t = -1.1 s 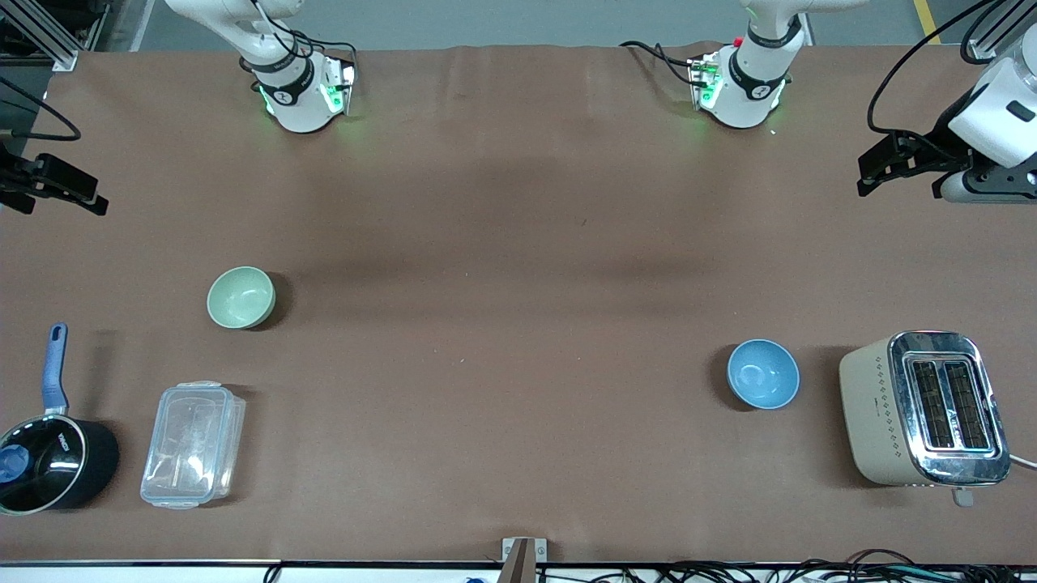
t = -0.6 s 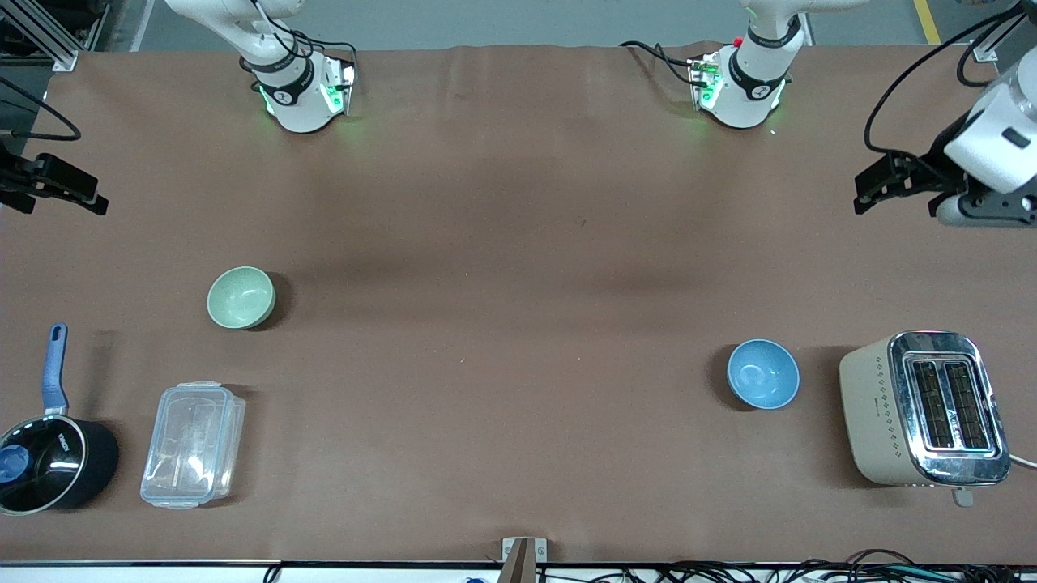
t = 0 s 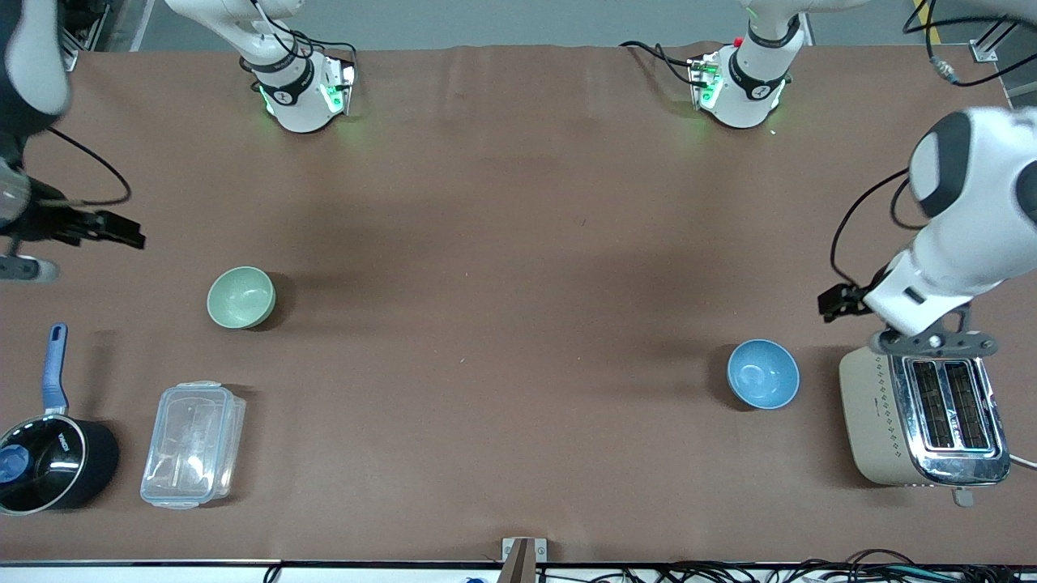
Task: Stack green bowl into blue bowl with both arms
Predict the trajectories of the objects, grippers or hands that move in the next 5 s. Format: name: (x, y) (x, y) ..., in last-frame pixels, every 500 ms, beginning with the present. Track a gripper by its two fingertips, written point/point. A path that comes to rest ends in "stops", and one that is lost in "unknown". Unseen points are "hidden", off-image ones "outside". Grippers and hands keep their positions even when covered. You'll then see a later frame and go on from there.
green bowl: (241, 298) (241, 298) (241, 298) (241, 298) (242, 298) (245, 296) (251, 279) (287, 263) (397, 268) (473, 273) (493, 269)
blue bowl: (763, 374) (763, 374) (760, 374) (748, 373) (650, 360) (520, 301) (487, 281) stops
robot's left gripper: (828, 318)/(889, 320) (794, 362)/(845, 364) (776, 377)/(808, 378) (782, 382)/(786, 382) (677, 360)/(680, 360) (538, 289)/(541, 288) (513, 276)/(516, 275) (518, 308)/(541, 301) (650, 351)/(701, 340) (803, 331)/(865, 321) (863, 254)/(936, 249)
robot's right gripper: (83, 241)/(142, 244) (167, 273)/(212, 276) (208, 294)/(246, 296) (211, 288)/(243, 290) (213, 289)/(236, 291) (220, 293)/(232, 294) (218, 281)/(222, 281) (240, 262)/(245, 262) (367, 263)/(372, 264) (449, 264)/(453, 265) (463, 262)/(467, 263)

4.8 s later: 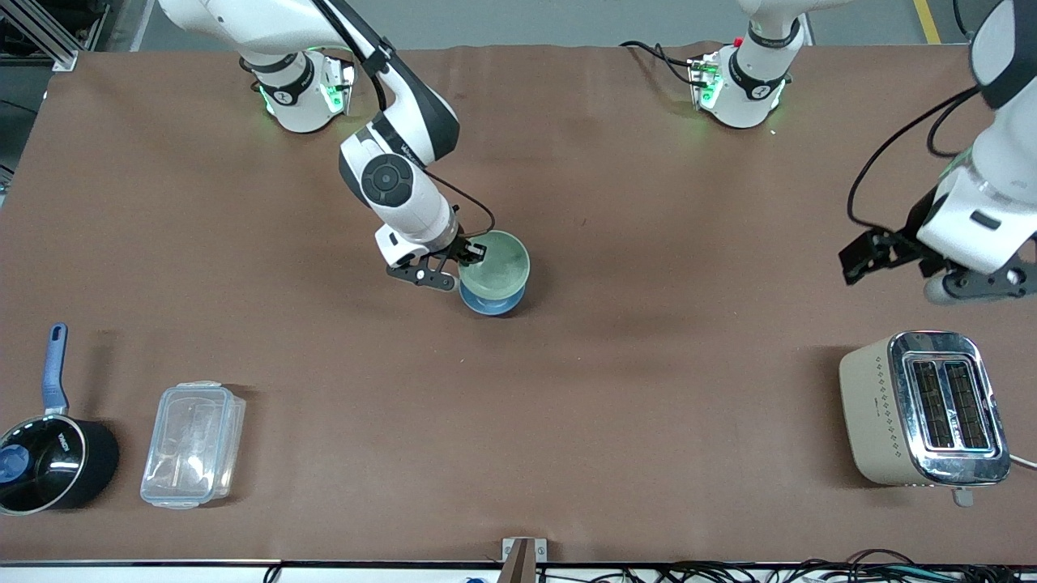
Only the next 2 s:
robot's left gripper: (851, 277)/(921, 270) (874, 237)/(949, 236) (889, 198)/(965, 195) (882, 199)/(956, 196) (882, 207)/(955, 204)
robot's right gripper: (463, 260)/(467, 261) (460, 269)/(464, 270) (460, 270)/(465, 272) (450, 270)/(469, 274) (312, 262)/(363, 277)

